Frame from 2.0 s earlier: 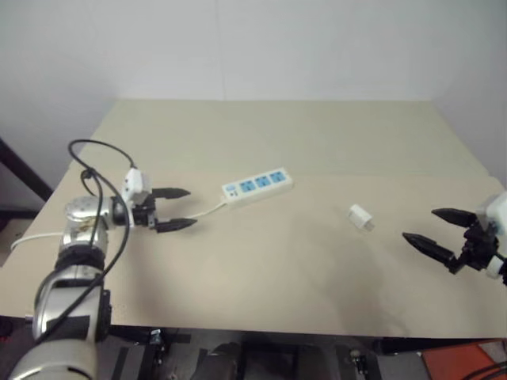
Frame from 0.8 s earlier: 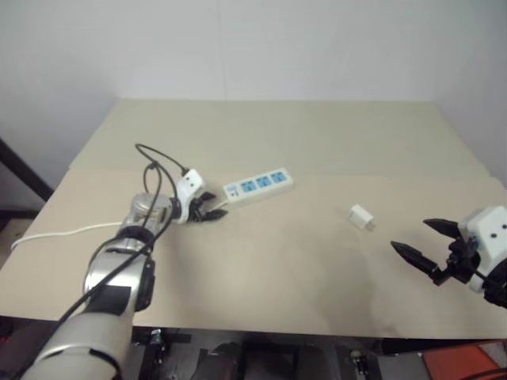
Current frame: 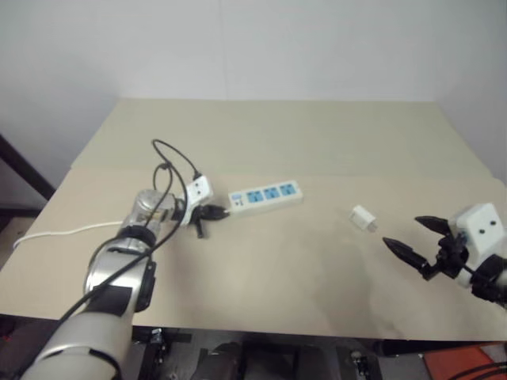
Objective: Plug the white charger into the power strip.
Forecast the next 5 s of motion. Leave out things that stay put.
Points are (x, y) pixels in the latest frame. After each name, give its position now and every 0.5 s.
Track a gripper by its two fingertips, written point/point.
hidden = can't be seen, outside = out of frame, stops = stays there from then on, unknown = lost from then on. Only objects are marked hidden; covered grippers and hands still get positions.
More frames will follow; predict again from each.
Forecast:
white power strip with blue sockets: (265, 198) (278, 223) (280, 227) (280, 227) (280, 227) (280, 227) (281, 224) (281, 226) (286, 230) stops
left gripper: (226, 209)/(231, 214) (234, 228)/(238, 234) (239, 223)/(240, 249) (238, 206)/(242, 236) (250, 208)/(254, 237) (254, 215)/(258, 242) (252, 215)/(259, 239) (252, 216)/(259, 240) (259, 217)/(263, 243) stops
right gripper: (414, 218)/(382, 238) (406, 220)/(375, 239) (404, 220)/(374, 240) (418, 220)/(386, 240) (429, 221)/(394, 241) (430, 223)/(394, 242) (429, 221)/(394, 240) (418, 209)/(388, 228) (377, 208)/(368, 217) (359, 201)/(358, 208) (351, 204)/(349, 211)

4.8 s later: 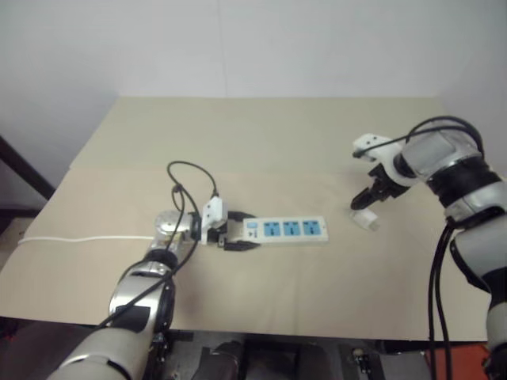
white power strip with blue sockets: (285, 230) (283, 230) (280, 230) (279, 231) (277, 232) (276, 234) (275, 240) stops
white charger: (364, 218) (361, 216) (359, 216) (355, 211) (342, 189) (315, 179) (288, 192) (269, 205) (254, 218) (255, 222) (257, 224)
left gripper: (257, 218)/(261, 245) (254, 218)/(259, 245) (252, 218)/(257, 245) (251, 219)/(255, 246) (249, 219)/(253, 246) (248, 222)/(252, 249) (246, 226)/(249, 254) stops
right gripper: (353, 201)/(351, 208) (349, 208)/(347, 215) (347, 209)/(345, 216) (344, 204)/(341, 211) (334, 182)/(330, 188) (313, 170)/(307, 178) (289, 181)/(283, 192) (270, 194)/(265, 205) (256, 208)/(250, 219) (257, 211)/(252, 222) (258, 213)/(253, 224)

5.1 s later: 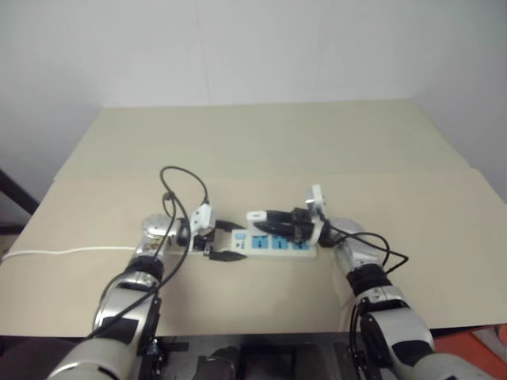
white charger: (257, 224) (269, 222) (269, 220) (262, 222) (261, 223) (263, 222) (260, 225) (257, 227) (258, 228) stops
right gripper: (258, 213)/(253, 224) (270, 211)/(265, 223) (270, 209)/(264, 221) (264, 211)/(257, 222) (262, 212)/(257, 224) (264, 212)/(258, 224) (260, 214)/(255, 226) (258, 216)/(253, 228) (260, 218)/(254, 230) (260, 219)/(255, 231) (259, 221)/(254, 234)

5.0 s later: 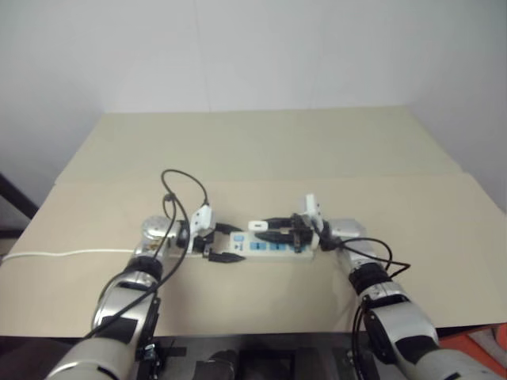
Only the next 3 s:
left gripper: (243, 231)/(246, 258) (242, 231)/(244, 258) (242, 231)/(245, 258) (244, 231)/(246, 258) (244, 231)/(246, 260) (238, 216)/(239, 248) (199, 217)/(195, 250)
right gripper: (259, 221)/(254, 234) (258, 221)/(254, 235) (264, 217)/(258, 235) (272, 212)/(266, 236) (283, 215)/(279, 241) (296, 215)/(293, 245) (339, 210)/(335, 243)

